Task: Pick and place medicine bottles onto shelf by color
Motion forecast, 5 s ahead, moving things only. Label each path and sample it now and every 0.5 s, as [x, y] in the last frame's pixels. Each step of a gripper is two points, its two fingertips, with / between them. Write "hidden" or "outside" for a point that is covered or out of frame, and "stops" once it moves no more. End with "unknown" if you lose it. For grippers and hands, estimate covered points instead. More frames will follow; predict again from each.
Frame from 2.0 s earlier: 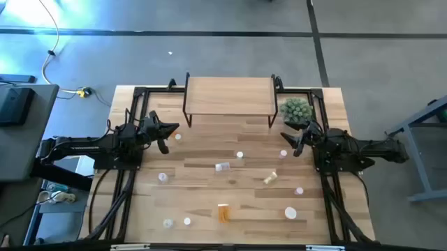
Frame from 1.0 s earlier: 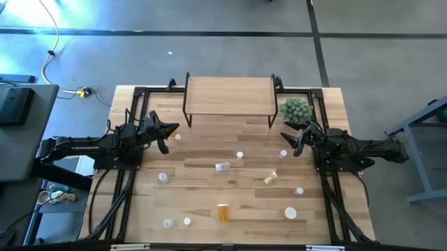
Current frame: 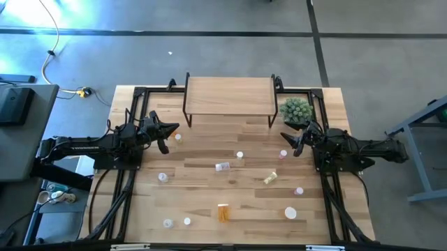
robot's left gripper: [180, 125]/[180, 125] [180, 125]/[180, 125] [180, 125]/[180, 125] [179, 123]/[180, 127] [177, 119]/[180, 126] [176, 115]/[178, 123] [175, 113]/[179, 120] [176, 126]/[181, 131] [176, 129]/[182, 134] [175, 132]/[182, 136] [176, 134]/[182, 138]

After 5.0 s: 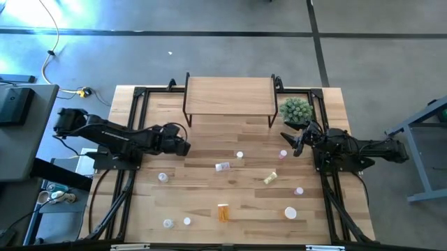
small yellow medicine bottle: hidden hidden [181, 137] [192, 131] [191, 89] hidden hidden hidden hidden hidden hidden
robot's left gripper: [176, 134]/[182, 138] [177, 136]/[181, 138] [180, 137]/[184, 140] [194, 128]/[197, 132] [191, 85]/[195, 88] [182, 60]/[186, 63] [195, 74]/[199, 77] [198, 80]/[202, 83] stops

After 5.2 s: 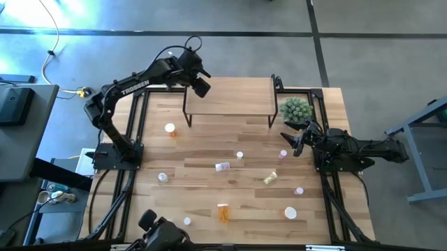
robot's left gripper: [195, 79]/[200, 84] [201, 81]/[205, 87] [209, 109]/[211, 116] [212, 141]/[212, 148] [209, 160]/[209, 168] [208, 156]/[208, 164] [208, 152]/[209, 160] stops
robot's right gripper: [280, 133]/[284, 123] [280, 133]/[284, 123] [280, 133]/[284, 123] [280, 133]/[284, 123] [280, 133]/[284, 123] [281, 131]/[284, 122] [284, 125]/[287, 117] [286, 128]/[291, 120] [285, 151]/[290, 143] [282, 147]/[288, 139] [281, 155]/[288, 148]

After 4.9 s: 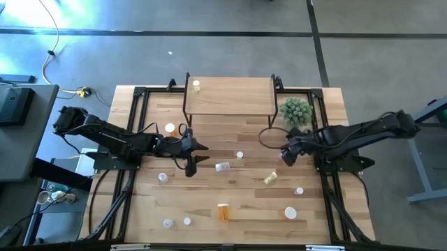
small pink medicine bottle: [283, 155] hidden hidden hidden [267, 148] [262, 109] hidden hidden hidden hidden hidden
robot's right gripper: [281, 153]/[289, 145] [280, 157]/[287, 149] [279, 157]/[285, 151] [281, 155]/[284, 152] [270, 154]/[273, 150] [258, 110]/[261, 106] [268, 73]/[272, 70] [259, 85]/[262, 82] stops

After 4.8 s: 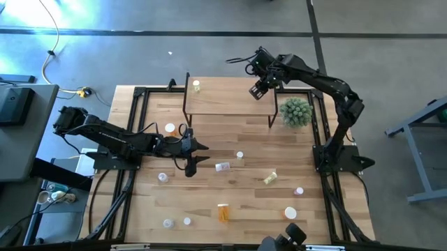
robot's left gripper: [209, 149]/[210, 157] [209, 149]/[210, 157] [209, 149]/[210, 157] [209, 149]/[210, 157] [209, 149]/[210, 157] [209, 148]/[210, 156] [207, 149]/[209, 158] [199, 159]/[199, 168] [182, 159]/[182, 168] [169, 156]/[168, 166] [163, 167]/[163, 177]
robot's right gripper: [259, 89]/[263, 85] [260, 88]/[264, 84] [259, 89]/[266, 83] [261, 86]/[268, 80] [262, 72]/[269, 66] [262, 88]/[268, 81] [259, 114]/[264, 104] [256, 138]/[260, 129] [256, 151]/[261, 143] stops

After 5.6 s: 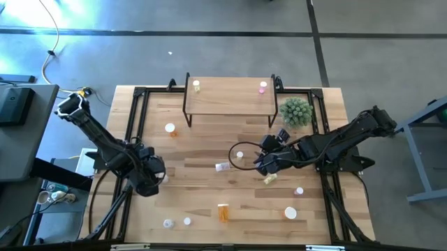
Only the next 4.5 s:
pale purple medicine bottle: [163, 178] [163, 178] [163, 178] [163, 178] [174, 176] [196, 139] [198, 96] [207, 87] [215, 81] [219, 83]
robot's left gripper: [162, 168]/[163, 178] [163, 170]/[164, 180] [163, 171]/[165, 180] [164, 174]/[166, 180] [177, 170]/[178, 176] [195, 134]/[196, 140] [194, 92]/[197, 98] [203, 69]/[206, 74] [214, 84]/[217, 89] [216, 86]/[218, 91]
robot's right gripper: [255, 152]/[260, 144] [255, 152]/[260, 144] [254, 152]/[260, 144] [254, 152]/[260, 144] [254, 152]/[260, 144] [254, 152]/[260, 144] [252, 148]/[258, 140] [252, 142]/[258, 134] stops

